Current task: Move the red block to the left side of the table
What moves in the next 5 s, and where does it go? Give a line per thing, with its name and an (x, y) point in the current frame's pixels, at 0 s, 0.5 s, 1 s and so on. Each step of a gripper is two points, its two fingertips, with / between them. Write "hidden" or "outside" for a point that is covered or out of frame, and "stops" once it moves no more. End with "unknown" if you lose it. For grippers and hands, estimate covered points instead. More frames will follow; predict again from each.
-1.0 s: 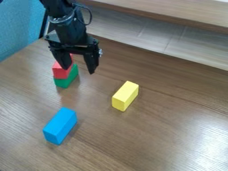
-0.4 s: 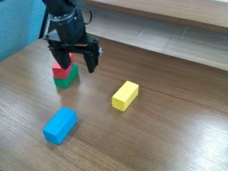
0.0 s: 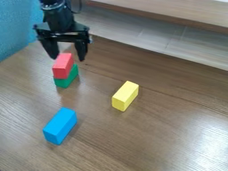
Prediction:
red block: (63, 66) (63, 66) (63, 66) (63, 66) (61, 66) (58, 66) (46, 67) (23, 66) (9, 67) (26, 64) (35, 59)
black robot gripper: (54, 59)/(82, 60) (34, 63)/(62, 62) (34, 66)/(61, 64) (40, 68)/(67, 66) (45, 70)/(68, 69) (50, 73)/(67, 72) (38, 74)/(56, 73) (15, 74)/(33, 72) (1, 74)/(20, 73) (18, 71)/(36, 70) (27, 66)/(44, 65)

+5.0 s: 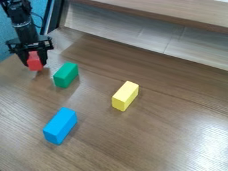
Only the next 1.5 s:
red block: (35, 59) (40, 59) (43, 62) (43, 62)
black robot gripper: (27, 66)/(44, 65) (32, 65)/(49, 64) (29, 65)/(51, 64) (29, 64)/(53, 62)

